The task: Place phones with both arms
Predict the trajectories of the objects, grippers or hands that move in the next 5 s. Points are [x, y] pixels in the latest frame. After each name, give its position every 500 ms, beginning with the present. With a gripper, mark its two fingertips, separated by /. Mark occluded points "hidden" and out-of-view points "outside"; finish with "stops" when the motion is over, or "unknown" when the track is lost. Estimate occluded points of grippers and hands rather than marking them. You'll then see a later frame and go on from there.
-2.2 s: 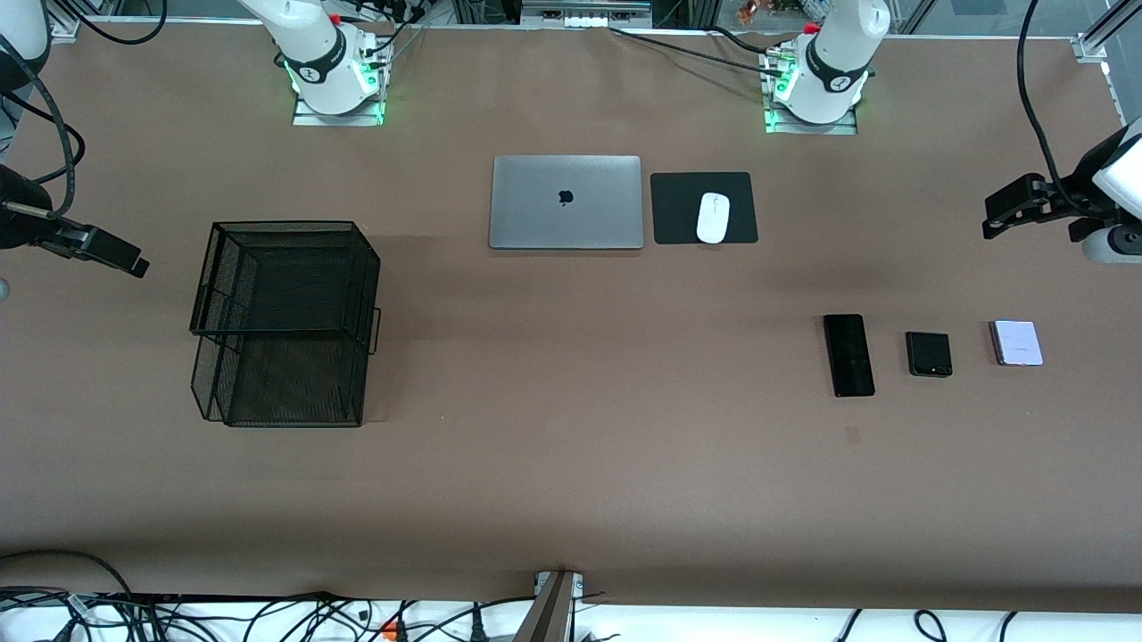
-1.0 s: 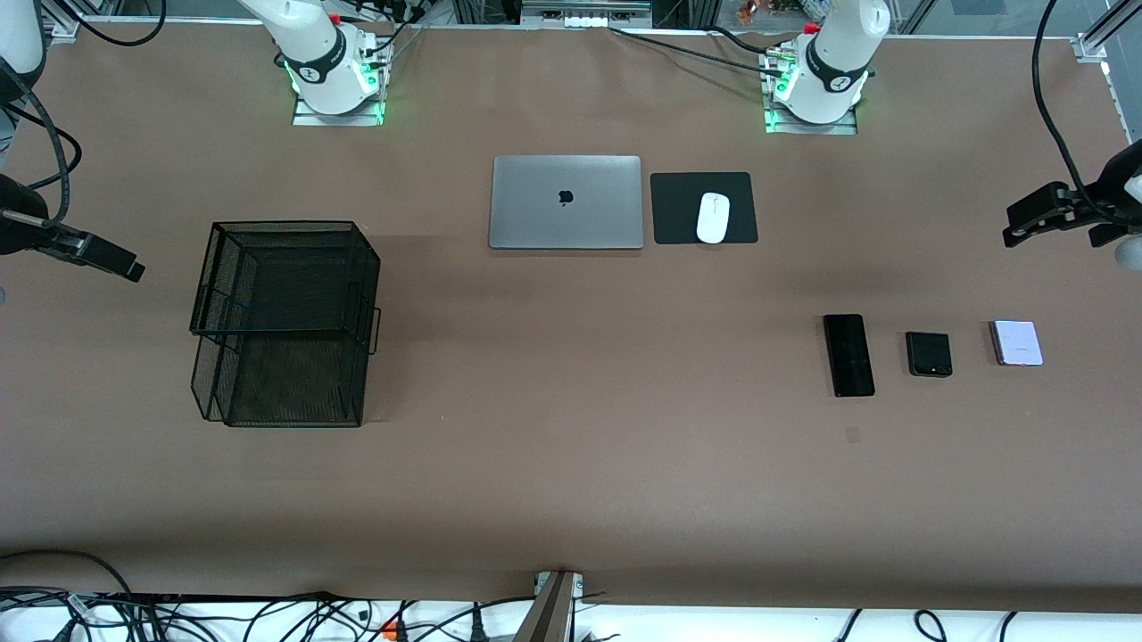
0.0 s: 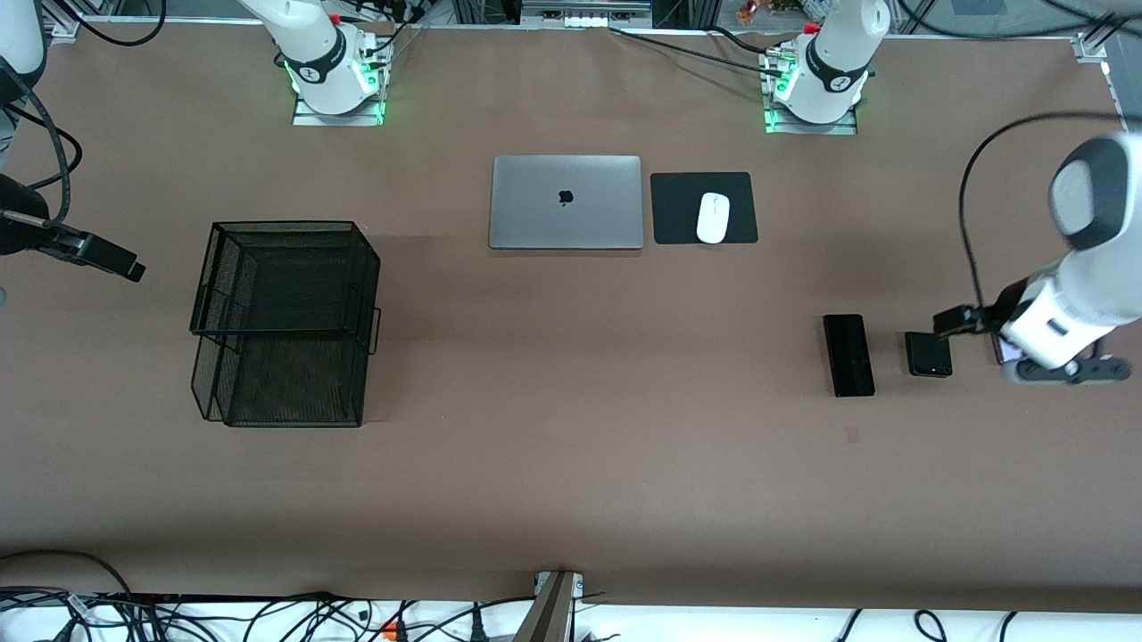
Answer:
long black smartphone: [848, 355] [848, 355] [848, 355] [848, 355] [848, 355] [848, 355] [852, 356] [857, 357] [798, 369] [664, 350] [568, 337]
robot's left gripper: [939, 332]/[1000, 330] [880, 377]/[931, 375] [847, 371]/[893, 366] [830, 368]/[875, 363] [825, 368]/[869, 365] [825, 368]/[868, 367] [829, 369]/[866, 368] [841, 372]/[880, 369] [779, 386]/[819, 379] [634, 358]/[674, 355] [536, 348]/[575, 349]

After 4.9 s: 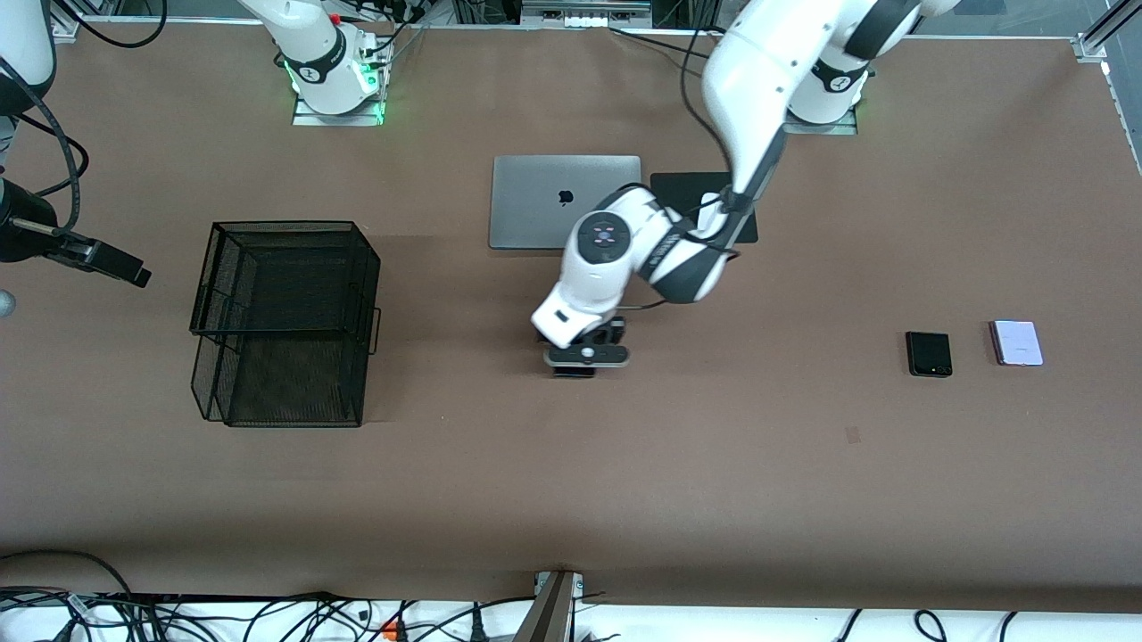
long black smartphone: [573, 335] [552, 344] [551, 344] [551, 344] [551, 344] [551, 344] [551, 344] [551, 344] [551, 344] [466, 337] [364, 328]
robot's left gripper: [552, 346]/[592, 346] [532, 356]/[570, 354] [529, 362]/[575, 359] [592, 377]/[644, 371] [722, 366]/[775, 368] [876, 376]/[933, 381] [924, 371]/[975, 374] [906, 356]/[952, 360] stops
robot's right gripper: [81, 262]/[144, 280] [81, 262]/[144, 281] [81, 262]/[143, 281] [111, 263]/[176, 278] [333, 285]/[393, 288] [493, 330]/[544, 330] [528, 334]/[576, 333] [529, 343]/[574, 341] [526, 345]/[571, 342] [530, 347]/[566, 345] [447, 356]/[490, 363]

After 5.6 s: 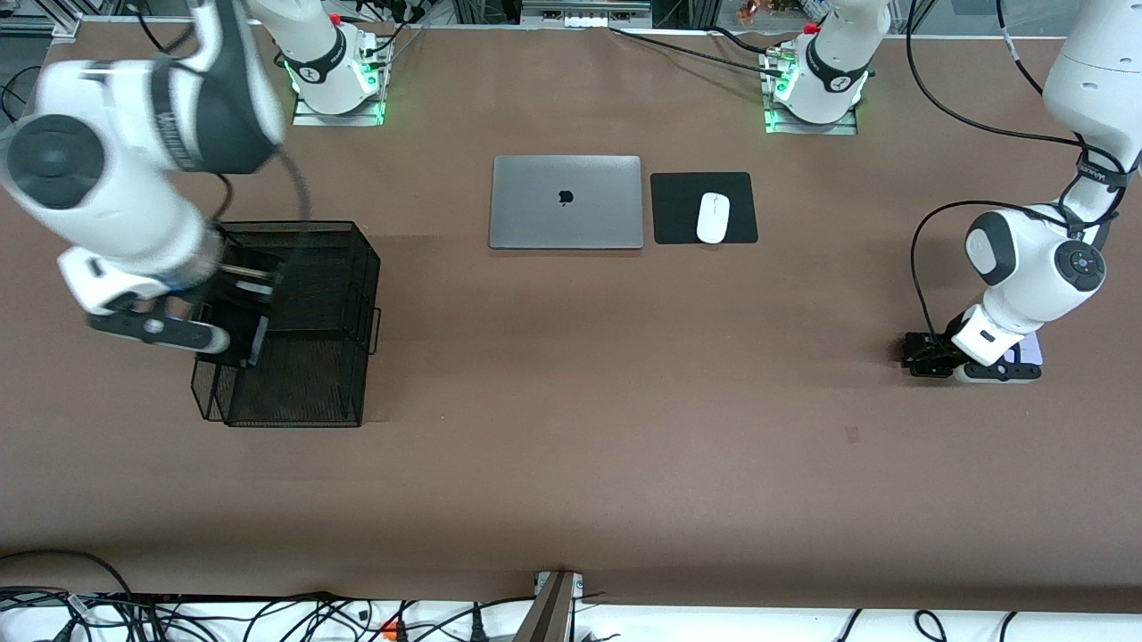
long black smartphone: [243, 317] [243, 304] [243, 290] stops
small black folded phone: [928, 353] [927, 354] [927, 354] [907, 357] [823, 365] [738, 372] [627, 354] [584, 348] stops
robot's left gripper: [907, 363]/[952, 364] [905, 365]/[949, 365] [911, 368]/[948, 368] [911, 369]/[947, 368] [868, 396]/[908, 393] [714, 384]/[755, 377] [590, 359]/[630, 355] [556, 357]/[594, 355] [558, 364]/[603, 360] [589, 384]/[640, 377] [703, 396]/[756, 392]
robot's right gripper: [213, 300]/[264, 311] [217, 281]/[261, 281] [221, 283]/[262, 280] [224, 279]/[265, 277] [223, 279]/[264, 280] [208, 283]/[259, 285] [177, 271]/[232, 274] [172, 272]/[228, 275] [172, 272]/[228, 275] [185, 269]/[247, 267] [389, 307]/[448, 299]

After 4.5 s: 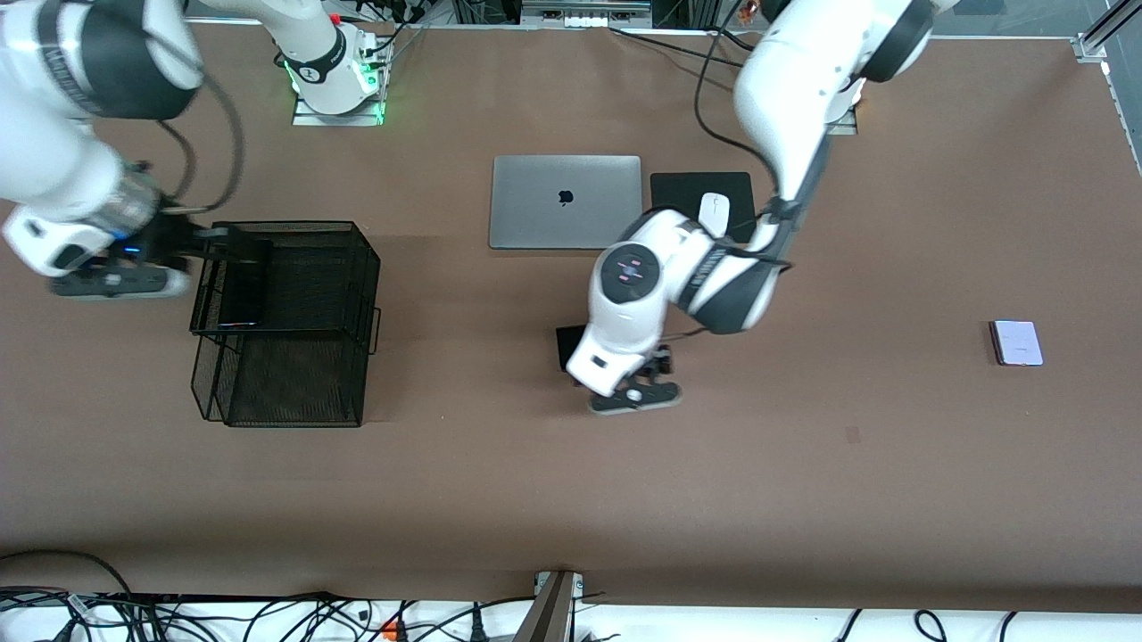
small black folded phone: [576, 348] [576, 348] [576, 348] [576, 348] [576, 348] [576, 348] [576, 348] [576, 348] [562, 349] [468, 343] [298, 308]
robot's left gripper: [591, 385]/[643, 377] [706, 396]/[759, 393] [853, 398]/[909, 405] [984, 397]/[1043, 403] [1046, 381]/[1105, 383] [1008, 371]/[1056, 368] [999, 364]/[1045, 359] [994, 356]/[1041, 354] [999, 344]/[1045, 344] [999, 344]/[1039, 344] [1004, 356]/[1045, 357]
robot's right gripper: [189, 269]/[251, 267] [394, 308]/[452, 300] [519, 355]/[571, 350] [544, 369]/[592, 366] [559, 353]/[606, 352] [557, 353]/[604, 351] [552, 355]/[598, 353] [551, 353]/[596, 351] [556, 354]/[593, 352] [463, 343]/[510, 350] [278, 293]/[326, 304]

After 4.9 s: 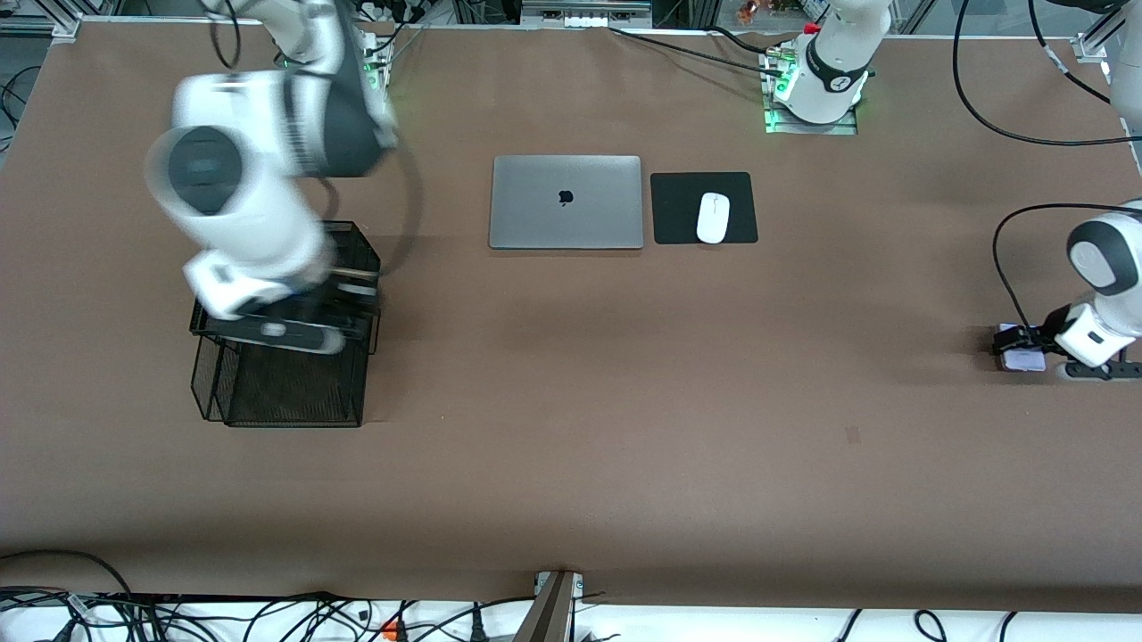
small black folded phone: [307, 316] [285, 294] [297, 293] stops
lavender folded phone: [1021, 348] [991, 378] [870, 404] [707, 376] [600, 351] [575, 346] stops
robot's left gripper: [997, 350]/[1037, 350] [973, 387]/[1015, 385] [843, 408]/[886, 406] [674, 374]/[716, 371] [573, 357]/[613, 356] [548, 347]/[587, 345] [549, 354]/[595, 347] [681, 405]/[736, 394] [887, 418]/[952, 413] [964, 334]/[1041, 334] [955, 237]/[1033, 244]
robot's right gripper: [311, 305]/[362, 314] [272, 287]/[312, 299] [280, 289]/[319, 296] [277, 291]/[323, 299] [260, 293]/[309, 301] [220, 287]/[272, 297] [220, 286]/[273, 296] [232, 278]/[288, 284] [442, 300]/[500, 300] [534, 356]/[583, 354] [544, 353]/[591, 351]

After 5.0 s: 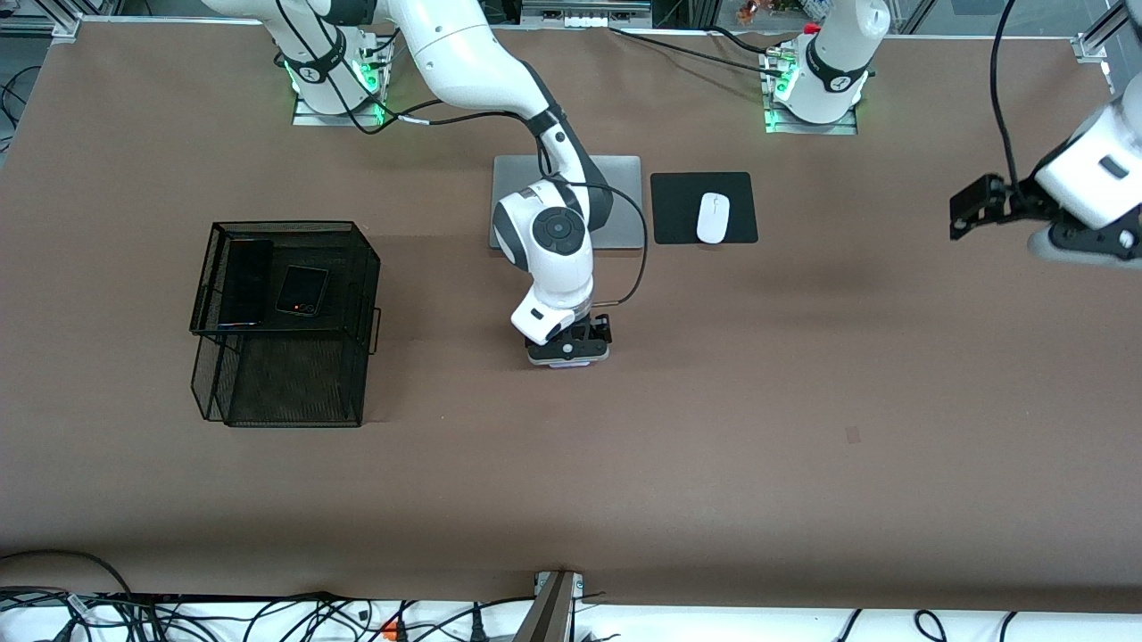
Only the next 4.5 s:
lavender folded phone: [567, 344] [567, 344] [567, 344] [567, 344] [485, 343] [391, 345] [331, 355] [270, 366] stops
robot's left gripper: [955, 234]/[1033, 242] [960, 193]/[1038, 202] [966, 197]/[1043, 206] [976, 205]/[1054, 211] stops
robot's right gripper: [545, 353]/[592, 350] [543, 357]/[589, 353] [544, 353]/[590, 349] [547, 358]/[586, 354] [516, 365]/[558, 366] [310, 349]/[364, 359] [198, 370]/[247, 378] [238, 375]/[281, 381] [253, 375]/[294, 379] [255, 376]/[297, 380]

